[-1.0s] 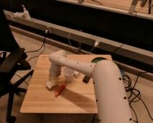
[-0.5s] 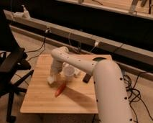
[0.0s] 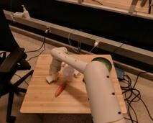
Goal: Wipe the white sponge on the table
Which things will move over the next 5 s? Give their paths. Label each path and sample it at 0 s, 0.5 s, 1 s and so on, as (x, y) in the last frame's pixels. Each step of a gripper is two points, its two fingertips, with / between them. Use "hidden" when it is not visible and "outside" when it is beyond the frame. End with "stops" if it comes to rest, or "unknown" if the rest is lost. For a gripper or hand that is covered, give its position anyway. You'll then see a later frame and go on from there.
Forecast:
white sponge: (51, 79) (46, 81) (46, 83) (49, 88) (52, 88) (53, 82) (48, 82) (45, 85) (50, 87) (50, 81) (47, 84)
robot's right gripper: (53, 79)/(53, 78) (48, 81)/(48, 81) (48, 82)/(48, 81) (51, 89)/(51, 88) (55, 89)/(55, 88) (57, 80)/(56, 80) (51, 81)/(50, 81) (45, 86)/(44, 86) (52, 87)/(51, 86) (54, 81)/(54, 80) (49, 83)/(49, 82)

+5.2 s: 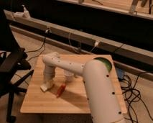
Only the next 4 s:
white sponge: (45, 87) (45, 85) (45, 83) (44, 82) (44, 86) (44, 89) (49, 91) (51, 92) (51, 93)
robot's right gripper: (48, 87)/(48, 86) (51, 89)/(51, 88) (52, 81)/(51, 81) (46, 83)/(46, 82) (48, 93)/(46, 91) (48, 92)/(44, 88) (53, 93)/(50, 89) (54, 92)/(51, 88) (55, 95)/(52, 91)

